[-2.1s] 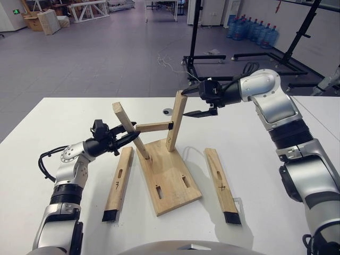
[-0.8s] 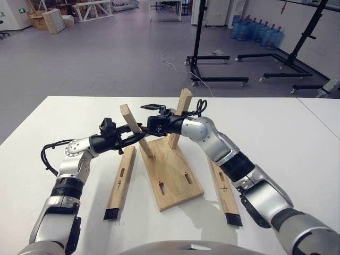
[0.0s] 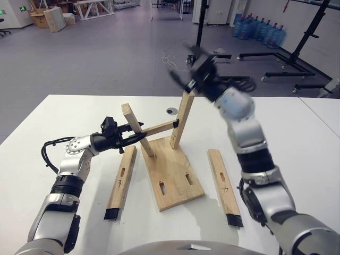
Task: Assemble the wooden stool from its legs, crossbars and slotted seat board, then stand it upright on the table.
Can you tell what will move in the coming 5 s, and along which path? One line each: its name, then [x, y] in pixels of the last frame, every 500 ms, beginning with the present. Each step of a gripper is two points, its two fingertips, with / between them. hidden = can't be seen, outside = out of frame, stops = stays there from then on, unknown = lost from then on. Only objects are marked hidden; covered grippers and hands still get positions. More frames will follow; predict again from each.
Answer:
slotted wooden seat board: [172, 173] [173, 171] [172, 173] [171, 176] [171, 178] [171, 178] [170, 177] [170, 177] [174, 178] [181, 182] [180, 174]
wooden leg marked 1: [138, 131] [133, 130] [134, 131] [138, 131] [139, 132] [139, 132] [139, 131] [140, 130] [146, 130] [155, 133] [152, 129]
wooden leg marked 2: [182, 120] [178, 115] [181, 117] [185, 122] [188, 125] [187, 125] [187, 125] [188, 125] [194, 126] [205, 130] [199, 123]
wooden crossbar with black tape: [160, 128] [156, 126] [158, 128] [162, 130] [164, 132] [163, 132] [164, 131] [165, 131] [170, 132] [180, 135] [175, 129]
left gripper: [143, 123]/[148, 133] [139, 123]/[142, 133] [141, 124]/[144, 135] [144, 126]/[146, 137] [146, 127]/[148, 138] [146, 127]/[147, 138] [146, 127]/[147, 138] [148, 126]/[148, 137] [153, 127]/[153, 138] [162, 130]/[162, 141] [158, 125]/[159, 135]
right gripper: [170, 72]/[190, 47] [169, 102]/[188, 92] [182, 103]/[195, 99] [197, 98]/[205, 97] [202, 94]/[207, 95] [195, 99]/[200, 99] [193, 112]/[198, 112] [192, 120]/[196, 119] [198, 104]/[208, 101] [202, 48]/[229, 38] [164, 75]/[188, 55]

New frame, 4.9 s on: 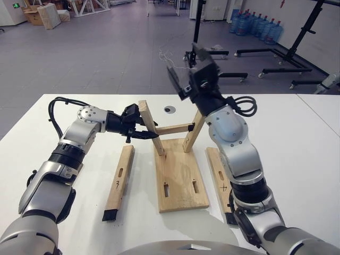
wooden crossbar with black tape: [69, 184] [69, 184] [69, 184] [69, 184] [69, 184] [69, 184] [69, 184] [71, 181] [90, 123] [142, 95] [150, 101]
left gripper: [158, 125]/[159, 135] [158, 125]/[159, 135] [150, 125]/[151, 138] [138, 128]/[141, 143] [110, 147]/[118, 157] [82, 165]/[96, 172] [62, 179]/[78, 183] [71, 176]/[79, 178] [88, 117]/[97, 122] [141, 88]/[150, 97] [149, 95]/[158, 104]
right gripper: [167, 65]/[193, 44] [154, 117]/[168, 103] [178, 70]/[201, 57] [198, 33]/[228, 22] [204, 42]/[232, 34] [209, 50]/[235, 45] [213, 57]/[237, 55] [210, 60]/[234, 57] [203, 49]/[224, 49] [154, 82]/[164, 83] [153, 83]/[161, 85]

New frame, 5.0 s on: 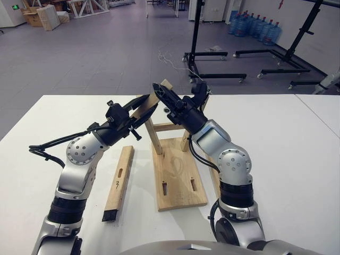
wooden crossbar with black tape: [150, 101] [155, 97] [210, 132] [233, 156] [235, 160] [234, 155] [234, 152] [239, 155] [244, 157] [249, 161] [259, 160]
wooden leg marked 4: [222, 185] [222, 185] [222, 185] [222, 185] [223, 184] [225, 179] [228, 176] [233, 178] [238, 180] [243, 183] [249, 182]
left gripper: [149, 95]/[158, 104] [151, 92]/[160, 103] [127, 98]/[142, 110] [104, 96]/[122, 103] [119, 101]/[136, 108] [121, 101]/[137, 109] [122, 101]/[137, 109] [119, 101]/[134, 109] [117, 102]/[133, 110] [114, 103]/[129, 110] [112, 99]/[128, 107]
right gripper: [153, 83]/[161, 85] [159, 76]/[166, 79] [217, 114]/[224, 116] [234, 140]/[240, 141] [235, 144]/[241, 145] [233, 139]/[240, 140] [233, 136]/[240, 137] [238, 139]/[245, 141] [242, 142]/[250, 144] [246, 146]/[254, 148] [241, 164]/[258, 165]

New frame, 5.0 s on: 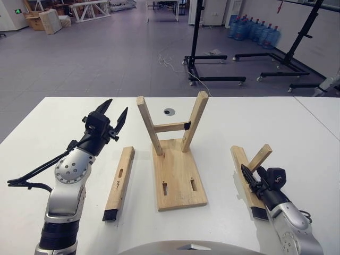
wooden crossbar with black tape: [259, 160] [248, 155] [245, 149] [233, 154] [214, 162] [214, 163] [214, 164] [215, 162] [226, 119] [248, 48] [239, 46]
wooden leg marked 4: [249, 182] [245, 177] [241, 170] [239, 170] [237, 170] [237, 170] [237, 169] [237, 167] [241, 129] [229, 69] [183, 64]
left gripper: [112, 99]/[128, 107] [110, 98]/[126, 106] [106, 96]/[122, 104] [105, 96]/[121, 104] [107, 100]/[124, 107] [106, 105]/[123, 111] [106, 110]/[122, 116] [105, 112]/[122, 118] [106, 105]/[120, 110] [122, 99]/[127, 107] [139, 103]/[136, 118]
right gripper: [241, 164]/[258, 165] [233, 140]/[249, 139] [240, 96]/[258, 95] [237, 85]/[254, 84] [225, 122]/[239, 122] [229, 146]/[242, 144] [233, 169]/[246, 167] [237, 181]/[249, 179] [238, 144]/[248, 144] [222, 99]/[232, 102] [189, 113]/[202, 114]

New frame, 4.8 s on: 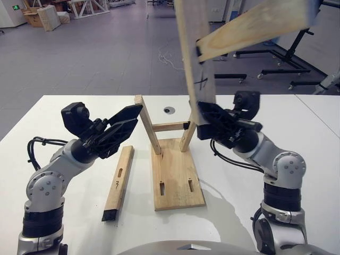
wooden crossbar with black tape: [252, 28] [219, 73] [197, 103] [195, 108] [195, 111] [178, 119] [134, 109] [181, 153] [186, 159] [186, 163] [183, 165]
wooden leg marked 4: [198, 56] [161, 77] [138, 99] [136, 114] [134, 118] [125, 118] [90, 113] [144, 152] [152, 160] [153, 162] [150, 164]
left gripper: [142, 105]/[138, 120] [135, 100]/[135, 116] [144, 95]/[136, 113] [162, 93]/[142, 110] [157, 96]/[142, 108] [146, 97]/[133, 108] [107, 96]/[103, 107] [156, 137]/[160, 151] [163, 144]/[168, 157] [165, 148]/[169, 163] [152, 144]/[159, 164]
right gripper: [198, 102]/[211, 105] [176, 129]/[188, 128] [164, 151]/[174, 146] [166, 162]/[176, 156] [166, 163]/[174, 155] [166, 150]/[170, 143] [207, 103]/[214, 105] [218, 70]/[228, 70] [213, 74]/[224, 74] [210, 82]/[222, 82] [212, 84]/[224, 85]

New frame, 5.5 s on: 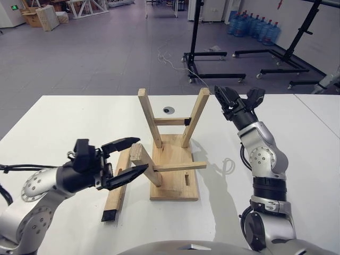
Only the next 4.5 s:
wooden leg marked 3: [118, 183] [118, 183] [118, 183] [117, 177] [111, 146] [105, 116] [104, 93] [123, 102] [142, 111] [154, 117]
left gripper: [140, 139]/[148, 166] [126, 150]/[138, 163] [117, 159]/[133, 164] [112, 159]/[130, 160] [106, 130]/[123, 133] [99, 101]/[116, 105] [98, 80]/[113, 86] [121, 91]/[131, 100] [143, 102]/[148, 115] [156, 108]/[159, 123]
right gripper: [215, 86]/[226, 87] [218, 90]/[229, 92] [220, 94]/[231, 96] [221, 95]/[232, 98] [225, 87]/[234, 89] [228, 79]/[237, 81] [225, 74]/[232, 75] [193, 85]/[198, 80] [161, 95]/[164, 85] [142, 101]/[143, 88]

